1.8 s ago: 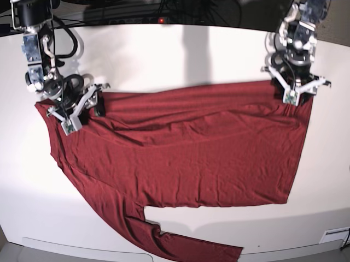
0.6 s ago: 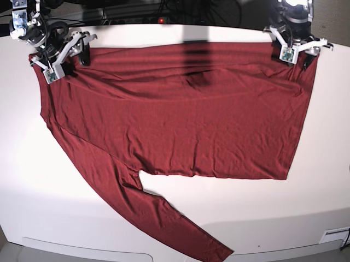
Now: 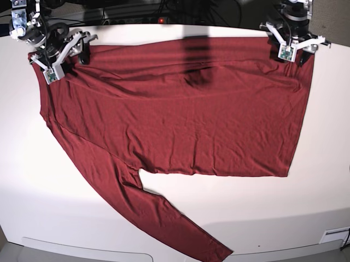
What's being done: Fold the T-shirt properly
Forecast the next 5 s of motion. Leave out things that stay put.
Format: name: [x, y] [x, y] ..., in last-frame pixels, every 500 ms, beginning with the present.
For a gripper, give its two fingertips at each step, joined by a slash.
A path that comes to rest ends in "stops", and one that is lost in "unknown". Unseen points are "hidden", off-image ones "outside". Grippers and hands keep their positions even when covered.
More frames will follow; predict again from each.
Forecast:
robot's left gripper: [282, 52]/[270, 46] [283, 62]/[270, 56] [285, 62]/[272, 55] [309, 97]/[293, 94] [319, 106]/[303, 104] [290, 113]/[274, 107] [301, 123]/[275, 113] [294, 132]/[267, 123] [293, 199]/[262, 191] [314, 256]/[280, 249] outside
robot's right gripper: [93, 46]/[78, 55] [96, 58]/[81, 69] [97, 62]/[82, 74] [104, 77]/[88, 91] [129, 77]/[111, 87] [136, 100]/[111, 115] [136, 98]/[112, 113] [137, 106]/[112, 120] [142, 180]/[113, 198] [138, 237]/[106, 255] outside

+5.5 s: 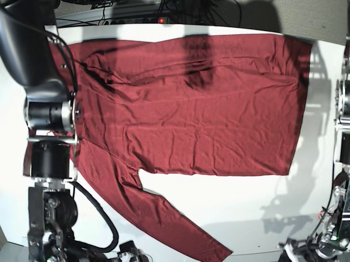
dark red long-sleeved shirt: [170, 118] [170, 118] [170, 118] [170, 118] [170, 118] [170, 118] [170, 118] [170, 118] [170, 118] [168, 112] [164, 102]
robot's left gripper: outside [302, 190]/[284, 185] [289, 168]/[271, 165] [276, 172]/[258, 169] [272, 168]/[270, 168] [271, 168]/[270, 168] [271, 168]/[270, 168] [271, 168]/[270, 168] [274, 176]/[274, 175] [279, 153]/[278, 152] [288, 128]/[287, 128]
robot's right gripper: outside [154, 206]/[134, 217] [164, 159]/[145, 170] [164, 160]/[146, 171] [159, 165]/[139, 176] [149, 168]/[129, 178] [153, 156]/[134, 164] [139, 161]/[138, 162] [131, 175]/[130, 175] [127, 147]/[126, 148] [122, 116]/[121, 117]

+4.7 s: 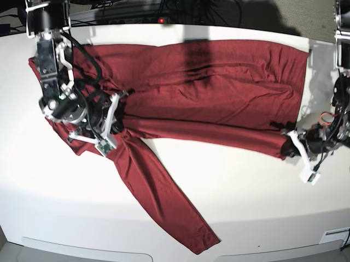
dark red long-sleeved shirt: [167, 108] [163, 99] [162, 97] [163, 95] [163, 95] [164, 94] [164, 94] [164, 94] [166, 93] [171, 90] [173, 88]
robot's left gripper: [283, 150]/[282, 150] [288, 113]/[287, 113] [289, 90]/[288, 90] [300, 87]/[292, 83] [308, 85]/[301, 80] [301, 96]/[294, 92] [304, 109]/[294, 103] [307, 137]/[297, 131] [308, 173]/[297, 168] [296, 179]/[285, 174] [259, 187]/[249, 184]
robot's right gripper: [122, 131]/[121, 132] [125, 106]/[124, 107] [125, 89]/[124, 90] [123, 72]/[109, 89] [123, 71]/[109, 87] [142, 116]/[125, 132] [169, 187]/[152, 193] [183, 166]/[166, 169] [223, 123]/[209, 129] [216, 101]/[202, 113] [183, 161]/[163, 174]

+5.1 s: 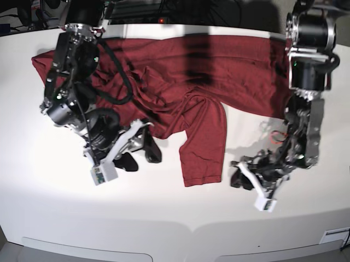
dark red long-sleeved shirt: [173, 88] [173, 88] [175, 91] [177, 93] stops
robot's left gripper: [241, 185]/[231, 182] [187, 165]/[180, 159] [251, 168]/[243, 163] [290, 163]/[283, 159] [294, 166]/[286, 162] [310, 167]/[303, 163] [295, 165]/[287, 162] stops
robot's right gripper: [165, 164]/[145, 175] [101, 149]/[83, 153] [100, 147]/[82, 150] [107, 146]/[89, 150] [131, 131]/[115, 138] [130, 133]/[114, 140] [126, 141]/[110, 146] [126, 134]/[111, 138] [115, 125]/[101, 130] [108, 133]/[108, 133] [106, 158]/[105, 158]

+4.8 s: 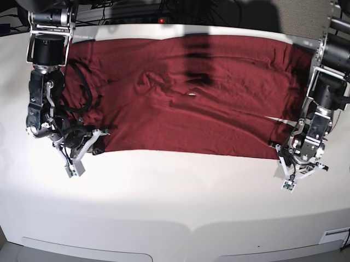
dark red long-sleeved shirt: [178, 94] [178, 95] [179, 96] [179, 97] [179, 98] [179, 98] [178, 88] [179, 80] [179, 74] stops
robot's left gripper: [296, 166]/[288, 162] [313, 176]/[303, 172] [304, 153]/[294, 152] [299, 148]/[298, 148] [309, 167]/[309, 167] [312, 167]/[311, 167] [321, 154]/[320, 153] [317, 122]/[316, 122] [310, 99]/[310, 98] [309, 83]/[308, 82] [301, 80]/[301, 80]
robot's right gripper: [106, 154]/[106, 154] [106, 155]/[106, 155] [107, 149]/[107, 149] [108, 142]/[107, 142] [103, 156]/[103, 156] [105, 147]/[105, 147] [70, 135]/[70, 135] [61, 113]/[61, 113] [66, 86]/[65, 87] [65, 84]/[65, 84] [63, 74]/[62, 74]

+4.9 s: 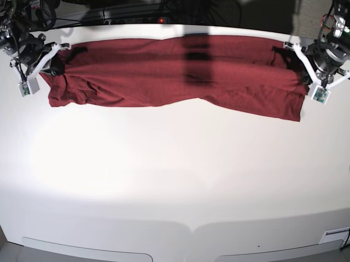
dark red long-sleeved shirt: [179, 73] [179, 73] [179, 73] [179, 73] [179, 73] [180, 89] [181, 110] [182, 119] [183, 119] stops
robot's left gripper: [301, 80]/[301, 80] [302, 79]/[301, 79] [306, 72]/[302, 70] [319, 77]/[306, 71] [312, 113]/[297, 108] [278, 86]/[266, 84] [284, 117]/[272, 116] [289, 133]/[277, 133] [294, 149]/[281, 149] [307, 145]/[285, 142] [330, 140]/[311, 135]
robot's right gripper: [63, 78]/[62, 78] [61, 78]/[60, 78] [64, 77]/[56, 79] [64, 92]/[53, 94] [82, 104]/[72, 106] [106, 90]/[96, 92] [114, 127]/[104, 129] [103, 137]/[92, 139] [103, 147]/[92, 150] [104, 153]/[93, 156] [108, 161]/[97, 167]

